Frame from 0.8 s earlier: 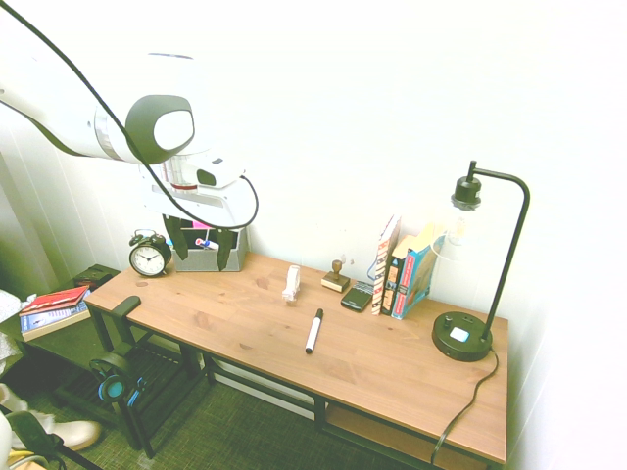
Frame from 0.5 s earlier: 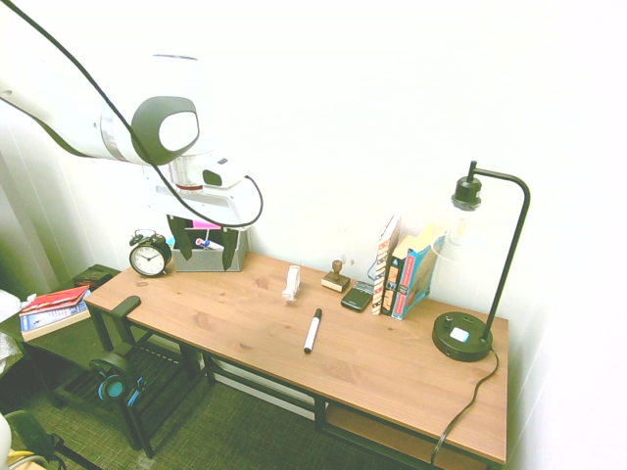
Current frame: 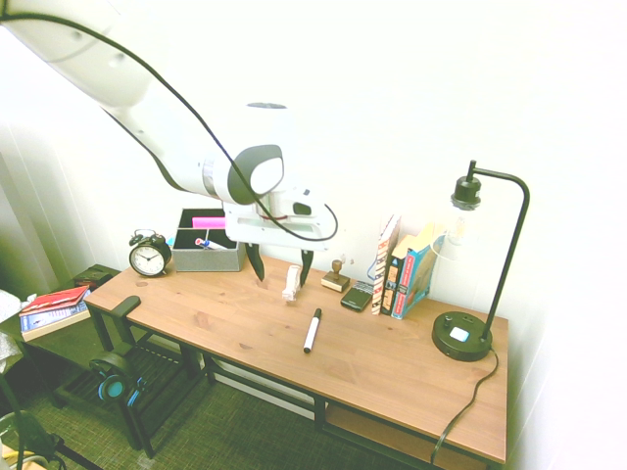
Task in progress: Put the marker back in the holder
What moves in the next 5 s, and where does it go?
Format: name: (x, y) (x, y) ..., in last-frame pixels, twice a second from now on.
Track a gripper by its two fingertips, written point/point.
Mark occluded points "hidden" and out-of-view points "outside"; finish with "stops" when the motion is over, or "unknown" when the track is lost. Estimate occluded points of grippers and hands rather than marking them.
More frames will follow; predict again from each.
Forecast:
white marker with black cap: (313, 331) (313, 331) (313, 331) (313, 331) (308, 320) (303, 309) (234, 253) (143, 236) (147, 231) (160, 237) (170, 242)
robot gripper: (262, 282)/(301, 287) (291, 331)/(330, 333) (288, 344)/(323, 346) (293, 344)/(312, 345) (295, 334)/(307, 335) (298, 324)/(303, 325) (224, 264)/(230, 266) (130, 239)/(136, 242) (135, 232)/(141, 235) (156, 237)/(161, 241) (163, 240)/(168, 244)

